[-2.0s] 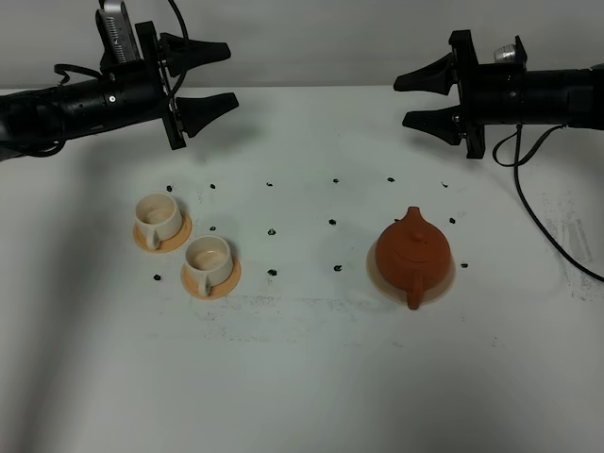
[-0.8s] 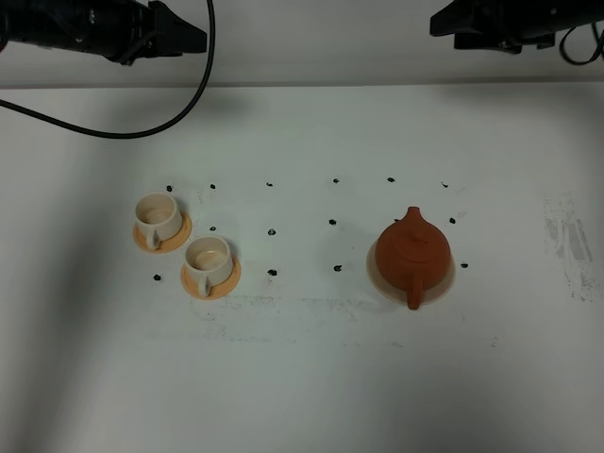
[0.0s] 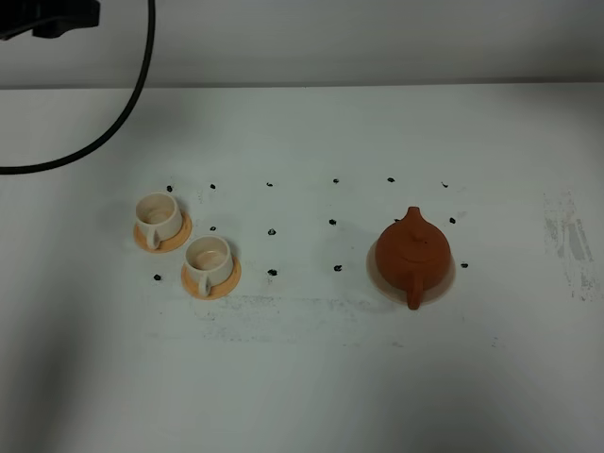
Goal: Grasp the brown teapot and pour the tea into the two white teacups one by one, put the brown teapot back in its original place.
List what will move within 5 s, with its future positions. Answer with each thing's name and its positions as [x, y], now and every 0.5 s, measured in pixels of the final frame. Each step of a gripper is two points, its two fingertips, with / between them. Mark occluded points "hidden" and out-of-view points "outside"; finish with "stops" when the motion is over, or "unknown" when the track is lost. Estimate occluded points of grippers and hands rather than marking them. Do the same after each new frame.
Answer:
left gripper: [99, 13]/[75, 23] [13, 21]/[5, 49] outside outside outside outside outside outside outside outside outside
right gripper: outside outside outside outside outside [584, 173]/[602, 195] [568, 176]/[595, 205] [551, 182]/[580, 204] [529, 186]/[573, 213] [483, 212]/[529, 236] [405, 222]/[440, 242]

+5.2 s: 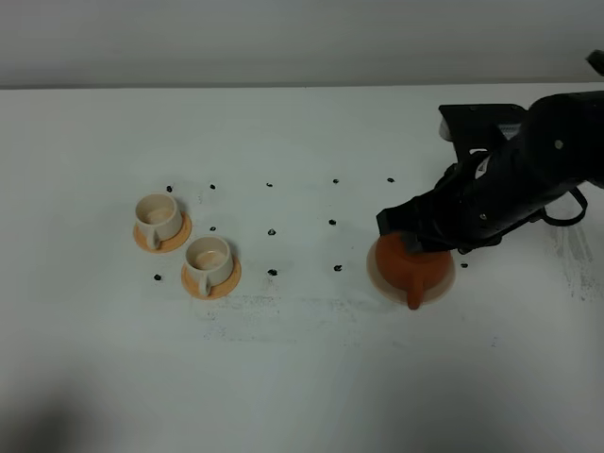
brown teapot: [413, 256] [413, 256] [413, 256] [413, 256] [413, 256] [413, 256] [413, 256] [411, 254] [392, 242] [374, 229] [342, 218]
right gripper: [380, 225]/[412, 244] [389, 235]/[424, 254] [398, 273]/[432, 270] [401, 279]/[434, 276] [403, 288]/[436, 286] [408, 289]/[441, 288] [411, 291]/[434, 290] [412, 291]/[424, 291] [400, 281]/[412, 280] [388, 271]/[399, 268] [363, 258]/[374, 254]

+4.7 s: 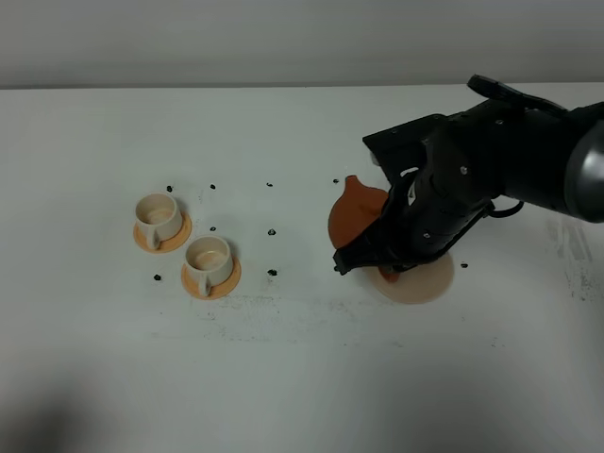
brown teapot: [365, 224] [324, 214] [292, 220] [271, 230] [260, 231] [257, 225] [256, 222] [255, 220] [255, 220] [255, 220] [251, 216]
right gripper: [382, 266]/[394, 263] [349, 252]/[359, 247] [325, 251]/[333, 244] [308, 256]/[314, 248] [300, 251]/[305, 242] [300, 240]/[303, 232] [299, 234]/[302, 226] [300, 229]/[301, 221] [300, 225]/[301, 217] [300, 222]/[299, 213] [297, 214]/[295, 206]

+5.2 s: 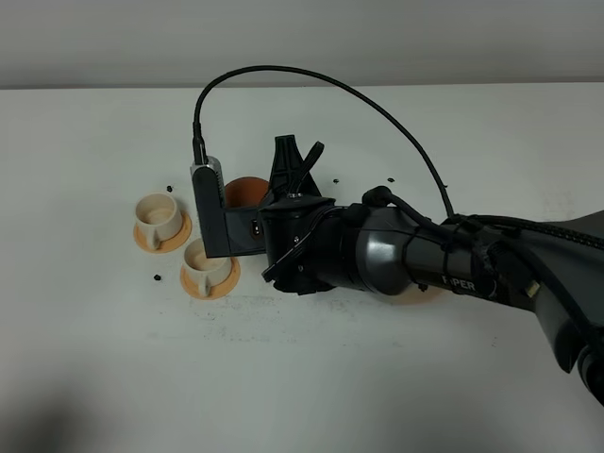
brown teapot: [250, 214] [255, 220] [254, 214] [254, 214] [254, 210] [249, 209] [245, 207] [245, 204] [247, 200] [245, 199] [242, 205]
right gripper: [295, 211]/[293, 203] [300, 214]/[297, 206] [297, 207]/[293, 199] [297, 205]/[293, 197] [296, 200]/[292, 191] [290, 196]/[286, 188] [285, 193]/[280, 185] [284, 188]/[280, 181] [285, 184]/[280, 177] [283, 182]/[278, 175] [279, 187]/[274, 179]

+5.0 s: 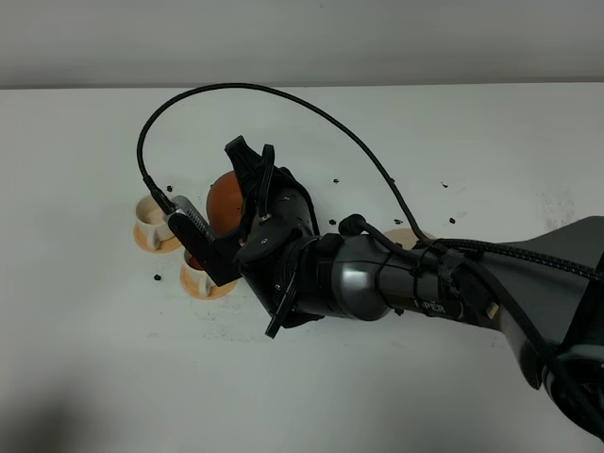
brown teapot: [243, 205] [242, 204] [238, 203] [236, 201] [233, 202] [233, 202] [233, 202] [233, 202] [238, 200] [240, 196] [243, 192]
right gripper: [279, 187]/[274, 179] [278, 185]/[273, 178] [275, 182]/[268, 175] [272, 180]/[265, 172] [269, 179]/[262, 172] [269, 178]/[262, 171] [269, 178]/[262, 171] [268, 177]/[261, 170] [274, 179]/[268, 171] [280, 179]/[274, 171] [285, 178]/[281, 170]

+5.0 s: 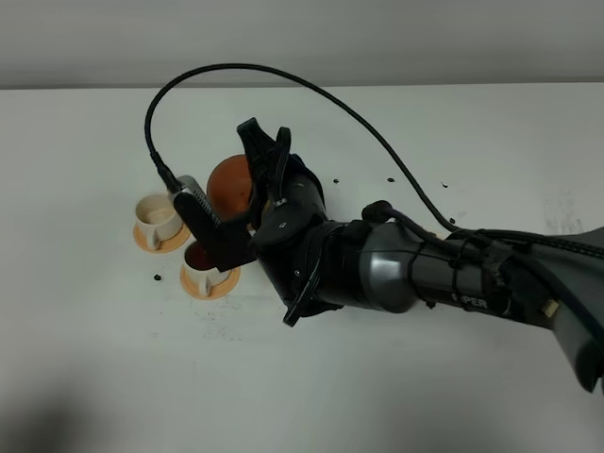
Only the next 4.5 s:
brown teapot: [243, 192] [266, 174] [261, 245] [280, 272] [276, 268] [260, 159] [215, 144] [204, 162] [195, 173] [194, 168]
right gripper: [286, 178]/[281, 170] [316, 187]/[318, 177] [301, 275]/[308, 266] [313, 302]/[321, 295] [308, 297]/[317, 290] [296, 185]/[303, 178] [255, 161]/[260, 153] [247, 167]/[248, 158] [237, 172]/[236, 163] [236, 163]/[232, 154]

